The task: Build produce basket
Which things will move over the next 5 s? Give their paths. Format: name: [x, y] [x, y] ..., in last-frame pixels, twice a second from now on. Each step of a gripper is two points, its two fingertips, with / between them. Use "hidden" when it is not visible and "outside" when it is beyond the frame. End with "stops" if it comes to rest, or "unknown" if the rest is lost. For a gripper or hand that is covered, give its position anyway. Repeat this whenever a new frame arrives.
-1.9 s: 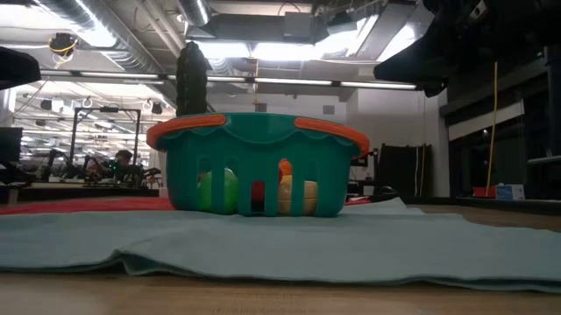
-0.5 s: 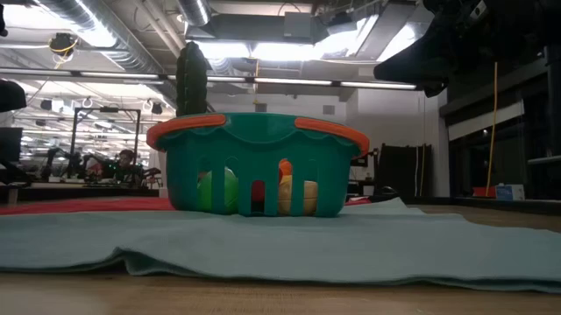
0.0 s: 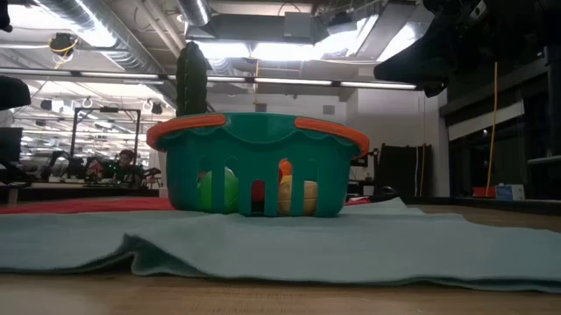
yellow toy produce piece: hidden hidden hidden [51, 4] [138, 8] [192, 33] [234, 65] [244, 93] [239, 99] hidden [237, 172]
robot's left gripper: outside outside [18, 28]/outside outside [164, 19]/outside [218, 55]/[224, 41] [244, 84]/[253, 75] [244, 95]/[251, 93] [226, 141]/[230, 141] [218, 149]/[221, 150] [213, 144]/[215, 146]
robot's right gripper: [373, 76]/[373, 77] [374, 76]/[373, 77] [374, 76]/[373, 77] [378, 72]/[377, 74] [380, 71]/[379, 73] [377, 75]/[376, 76] [377, 76]/[377, 77] [380, 86]/[379, 87] [375, 90]/[375, 91] [376, 95]/[376, 96] [377, 97]/[377, 98]

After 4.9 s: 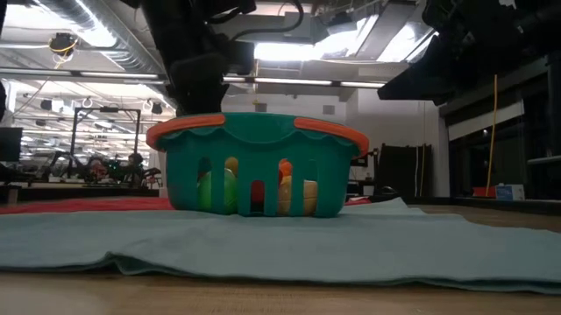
yellow toy produce piece: [235, 168] [242, 184] stops
orange toy produce piece: [284, 171] [305, 184] stops
robot's left gripper: [217, 149]/[220, 150] [192, 65]/[188, 57] [49, 47]/[7, 23] outside outside outside outside outside outside outside outside
robot's right gripper: [377, 97]/[377, 98] [375, 95]/[375, 96] [372, 86]/[372, 87] [366, 65]/[366, 66] stops

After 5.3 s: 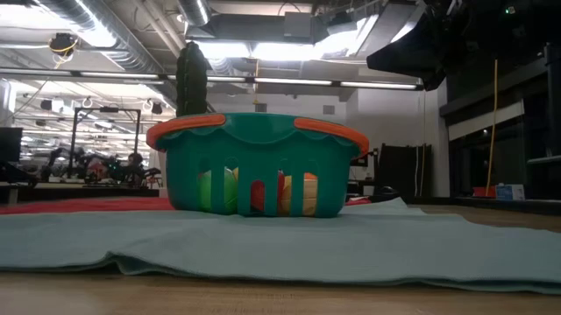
robot's left gripper: outside outside outside outside outside [270, 8]/outside [291, 64]/[293, 60] [281, 99]/[284, 97] [258, 130]/[258, 127] [243, 139]/[243, 137] [241, 150]/[241, 149]
robot's right gripper: [366, 65]/[366, 66] [366, 65]/[366, 67] [367, 67]/[367, 68] [367, 66]/[367, 67] [366, 57]/[366, 58] [371, 51]/[371, 53] [370, 58]/[370, 60] [370, 59]/[370, 61] [372, 68]/[372, 69] [372, 69]/[372, 70] [373, 73]/[373, 74]

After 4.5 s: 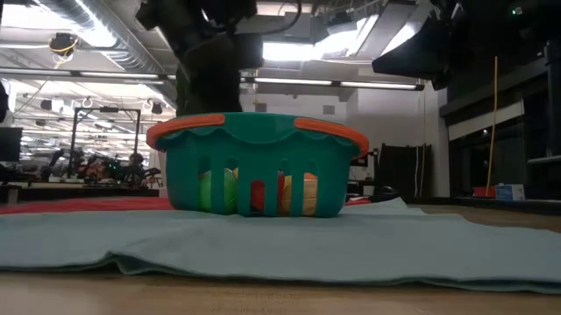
robot's left gripper: [243, 139]/[243, 137] [241, 150]/[241, 149] [242, 150]/[243, 148] [252, 83]/[248, 76] outside [124, 7]/[114, 0] [147, 68]/[147, 67] [149, 97]/[149, 97] [155, 105]/[153, 104] stops
robot's right gripper: [372, 69]/[372, 70] [373, 73]/[373, 74] [373, 75]/[374, 76] [377, 60]/[377, 61] [439, 6]/[437, 8] outside/[458, 1] [462, 50]/[461, 51] [459, 81]/[457, 83] [457, 82]/[455, 83] [457, 82]/[455, 83] [451, 69]/[450, 70]

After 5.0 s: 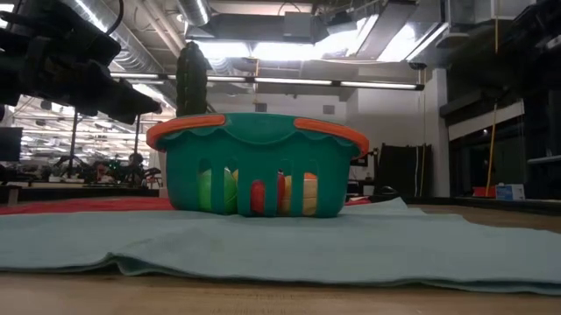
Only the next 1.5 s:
robot's right gripper: [451, 69]/[450, 70] [435, 83]/[434, 84] stops

